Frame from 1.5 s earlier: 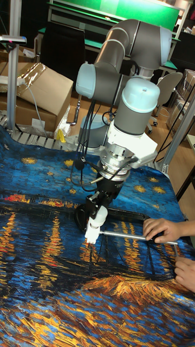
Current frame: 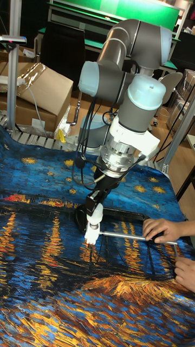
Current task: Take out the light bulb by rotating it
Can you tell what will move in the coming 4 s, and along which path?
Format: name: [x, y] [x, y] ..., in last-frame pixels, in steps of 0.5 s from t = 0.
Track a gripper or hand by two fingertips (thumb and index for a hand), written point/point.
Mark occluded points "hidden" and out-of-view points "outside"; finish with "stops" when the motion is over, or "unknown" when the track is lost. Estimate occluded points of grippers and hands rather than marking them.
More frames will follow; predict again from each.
white light bulb: [95, 216] [91, 215] [87, 213] [83, 213] [79, 216] [76, 219] [70, 217] [66, 217] [64, 218]
white bulb socket: [92, 232] [93, 231] [94, 230] [95, 228] [96, 228] stops
black C-clamp with silver screw: [124, 226] [125, 225] [126, 224] [127, 223] [128, 223] stops
black robot gripper: [90, 215]/[98, 208] [85, 213]/[94, 206] [81, 211]/[91, 205] [78, 209]/[87, 204] [76, 210]/[84, 205] [74, 211]/[82, 206] [77, 207]/[85, 205] [84, 204]/[90, 203] [92, 202]/[95, 202]
hand on the left: [155, 241]/[147, 239] [155, 240]/[147, 239] [155, 239]/[148, 239] [155, 238]/[148, 239] [156, 238]/[150, 239] stops
hand on the right: [176, 259]/[176, 264] [177, 258]/[177, 264] [178, 258]/[177, 264] [179, 258]/[178, 264] [180, 258]/[178, 264] [181, 258]/[179, 264] [180, 258]/[180, 264] [182, 257]/[181, 262] [185, 255]/[181, 259]

